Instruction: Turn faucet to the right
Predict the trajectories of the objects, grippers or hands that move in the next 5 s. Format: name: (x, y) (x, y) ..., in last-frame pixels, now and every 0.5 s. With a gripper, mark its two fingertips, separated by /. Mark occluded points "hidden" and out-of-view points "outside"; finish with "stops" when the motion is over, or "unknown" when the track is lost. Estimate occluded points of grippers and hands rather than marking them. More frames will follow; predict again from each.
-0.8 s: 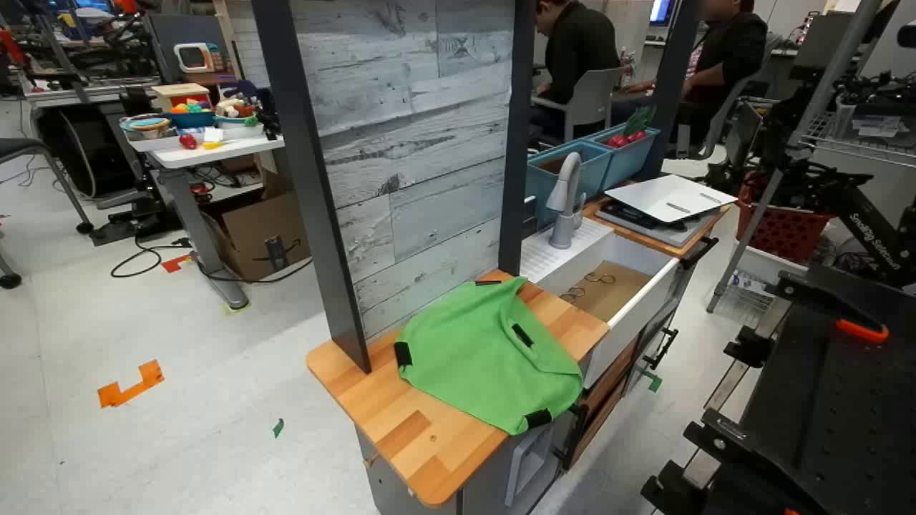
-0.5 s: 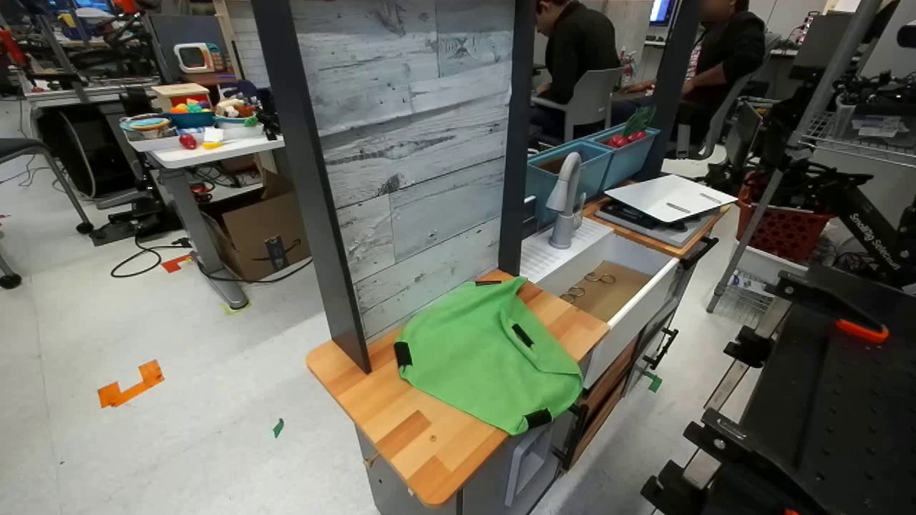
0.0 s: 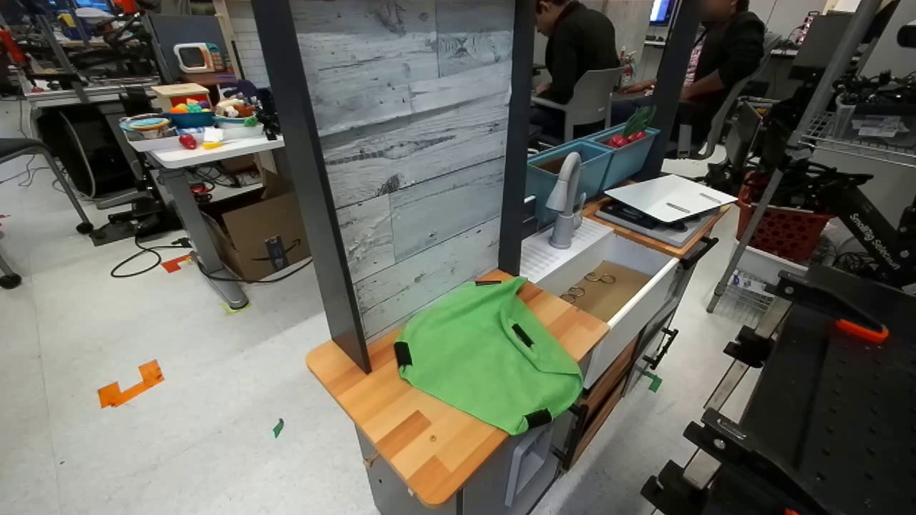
black robot gripper: outside outside (695, 100)/(755, 110) (652, 128)/(710, 146) (626, 137)/(686, 154) (599, 143)/(656, 160) (571, 149)/(625, 166) (557, 158)/(606, 175) (560, 168)/(596, 182) (567, 173)/(583, 179) (576, 176)/(591, 179)

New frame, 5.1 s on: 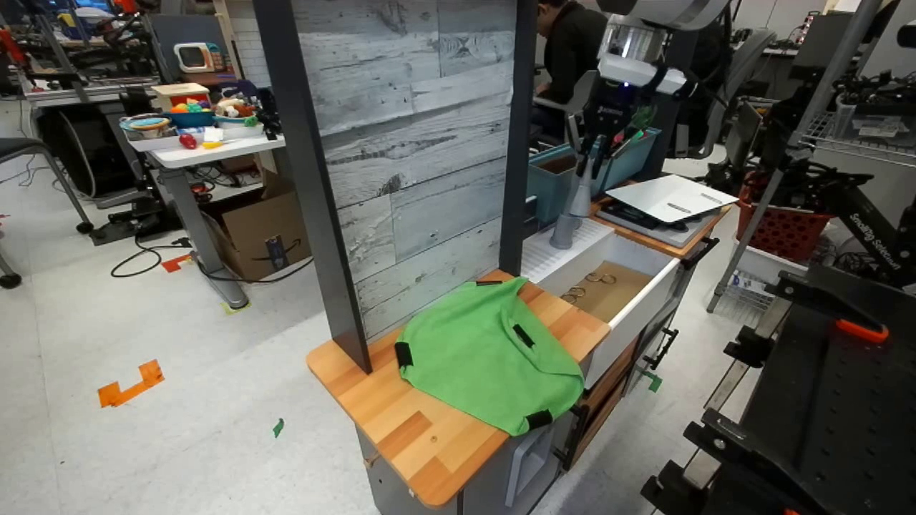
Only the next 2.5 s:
black robot gripper: (578, 176)/(594, 179) (588, 175)/(602, 176) (588, 175)/(604, 176) (588, 175)/(619, 177) (590, 175)/(641, 176) (593, 175)/(644, 175)

